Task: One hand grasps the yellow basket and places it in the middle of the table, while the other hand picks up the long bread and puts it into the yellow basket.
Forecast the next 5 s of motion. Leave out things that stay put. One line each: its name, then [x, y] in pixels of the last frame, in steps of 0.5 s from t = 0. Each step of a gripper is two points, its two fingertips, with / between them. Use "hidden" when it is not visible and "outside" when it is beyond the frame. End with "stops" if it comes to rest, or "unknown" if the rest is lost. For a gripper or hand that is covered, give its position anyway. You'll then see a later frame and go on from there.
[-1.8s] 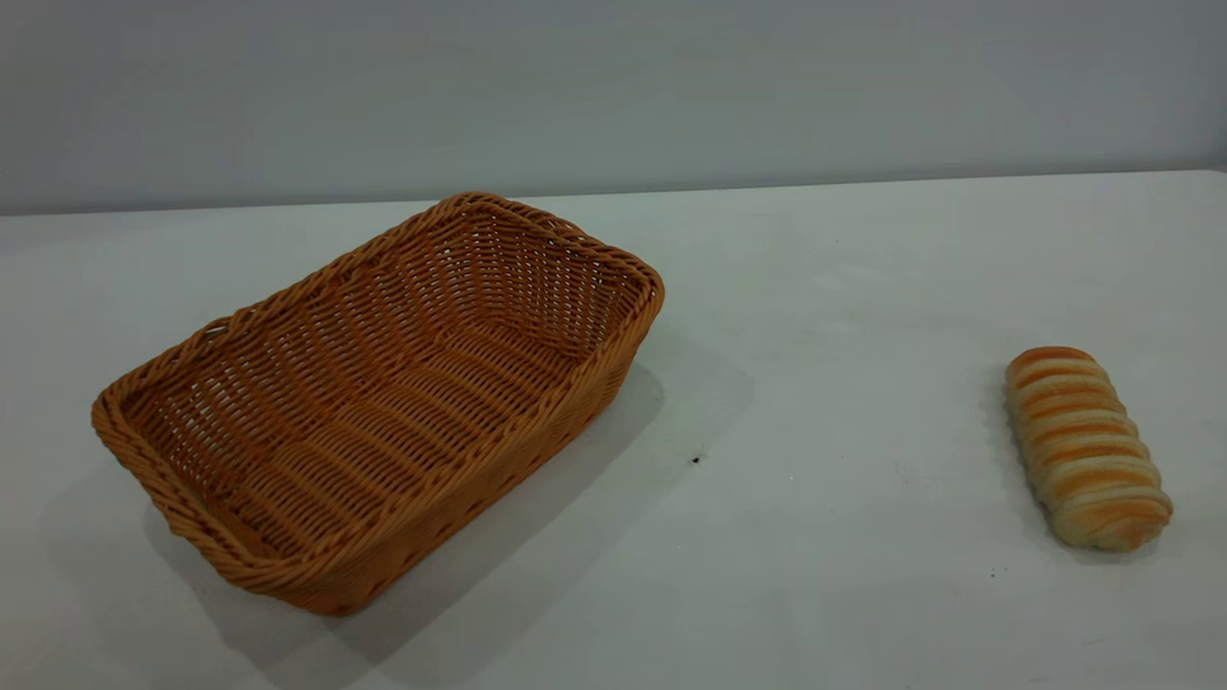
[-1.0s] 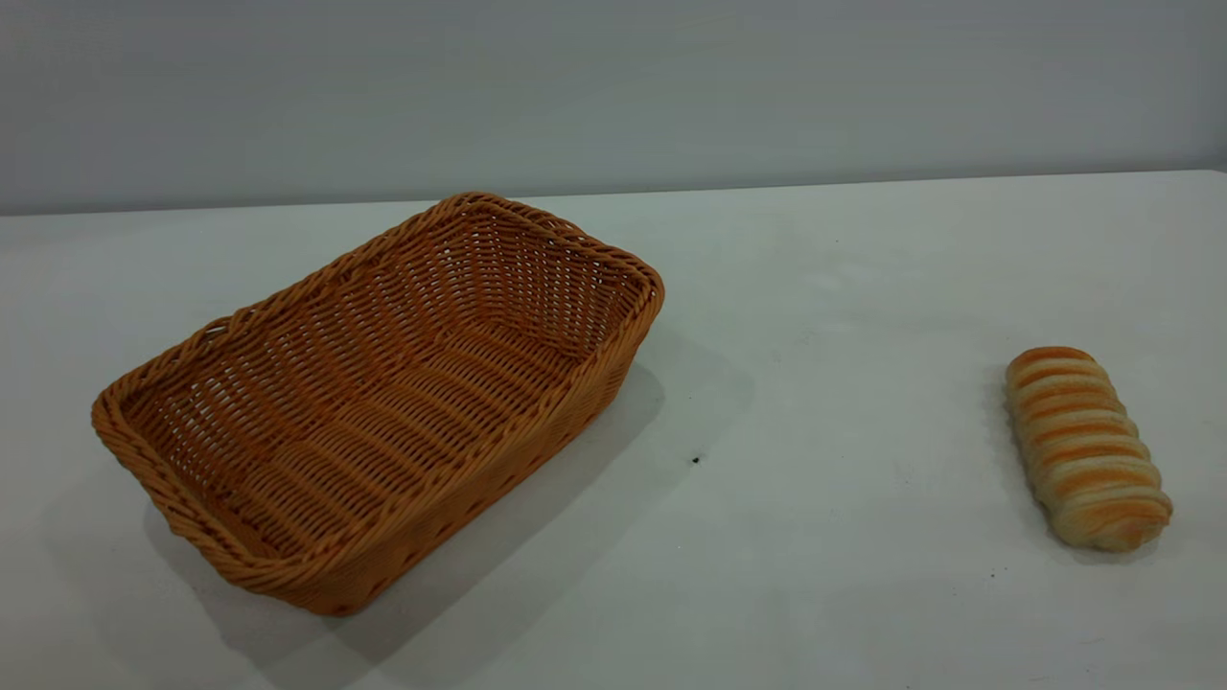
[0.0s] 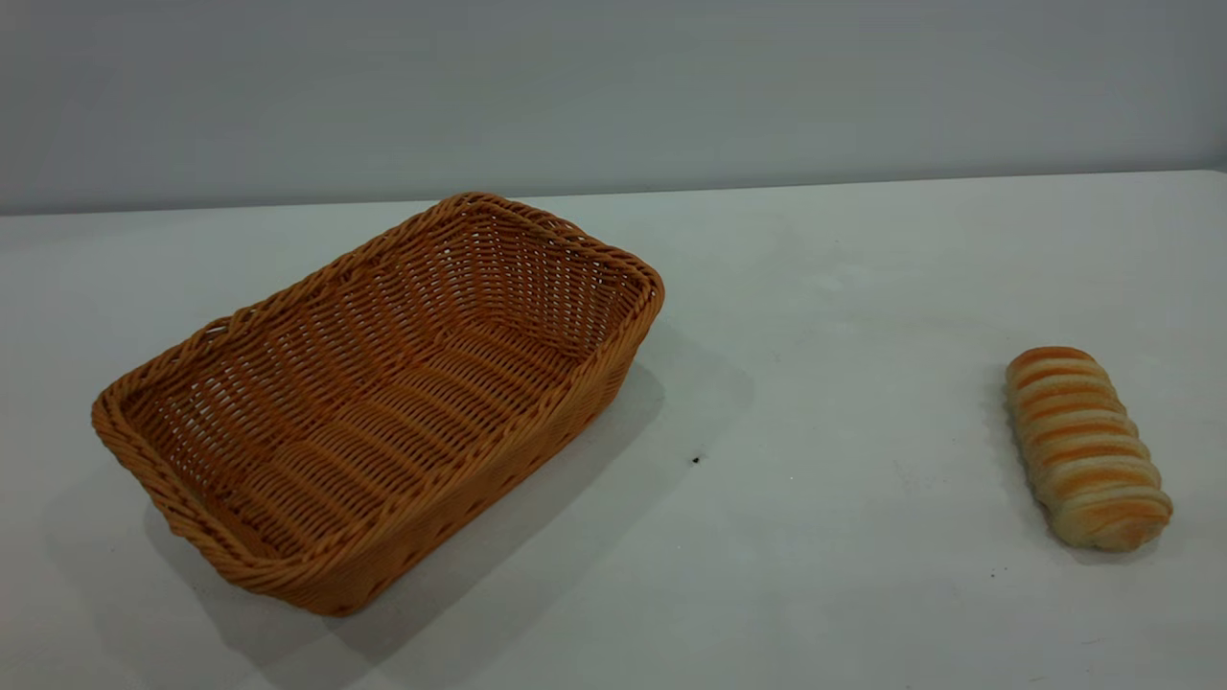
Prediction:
yellow-brown wicker basket: [380, 402] [380, 402] [380, 402] [380, 402] [380, 402] [380, 402] [380, 402] [380, 402] [451, 384] [510, 365] [568, 357]
robot's left gripper: outside outside outside outside outside/[24, 339] [52, 484]/[152, 467] [96, 485]/[189, 462] [137, 508]/[225, 480] [205, 506]/[262, 485] [250, 451]/[269, 443] [357, 374]/[373, 369]

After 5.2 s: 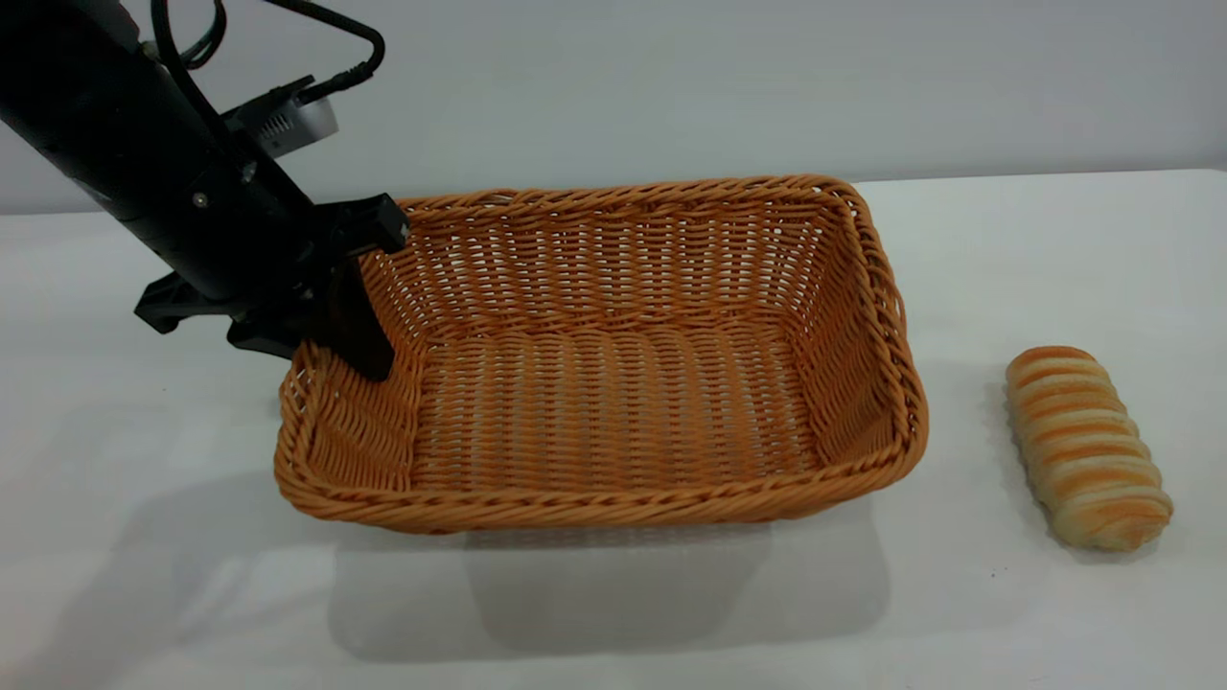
yellow-brown wicker basket: [602, 357] [596, 420] [596, 434] stops
robot's left gripper: [368, 373]/[383, 369] [365, 436]/[383, 431] [333, 437]/[423, 412] [301, 307]/[385, 283] [260, 242]/[342, 222] [270, 234]/[351, 208] [270, 235]/[352, 210] [270, 235]/[352, 210] [270, 235]/[352, 211] [271, 242]/[352, 220] [271, 243]/[352, 222]
robot's right gripper: outside outside outside outside [1176, 272]/outside [1038, 336]/[1138, 313] [1028, 391]/[1123, 378] [1027, 396]/[1116, 380] [1032, 418]/[1123, 398] [1030, 440]/[1118, 419] [1056, 434]/[1144, 416]

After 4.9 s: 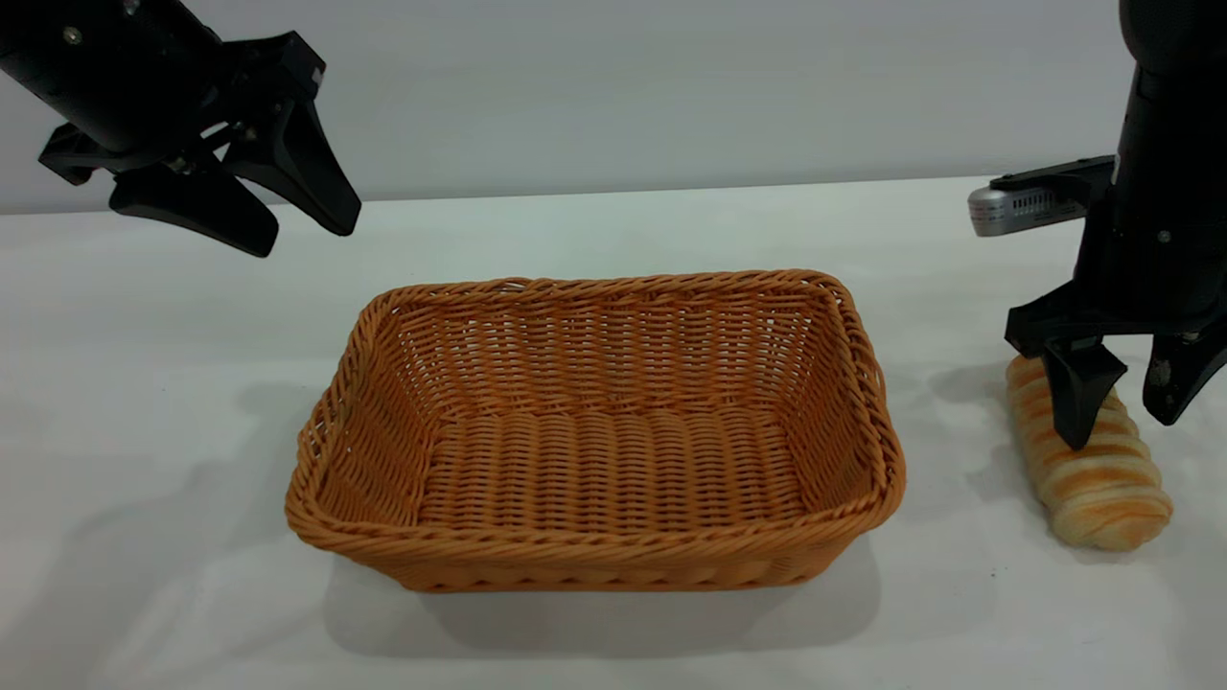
long striped bread: [1087, 448] [1087, 449] [1088, 443] [1096, 332] [962, 211] [737, 258] [650, 382] [665, 430] [672, 446] stops
robot's left gripper: [271, 243]/[352, 222] [271, 243]/[351, 223] [272, 244]/[351, 225] [272, 244]/[351, 225] [272, 244]/[351, 225] [272, 245]/[351, 226] [272, 245]/[351, 226] [218, 139]/[300, 128] outside/[93, 33] outside outside
robot's right gripper: [1066, 433]/[1155, 413] [1044, 463]/[1129, 446] [1063, 467]/[1098, 461] [1090, 401]/[1101, 399] [1009, 166]/[1019, 164] [696, 260]/[704, 257] [629, 395]/[638, 390] [634, 399]/[683, 365] [684, 384]/[734, 348] [795, 208]/[851, 185] outside

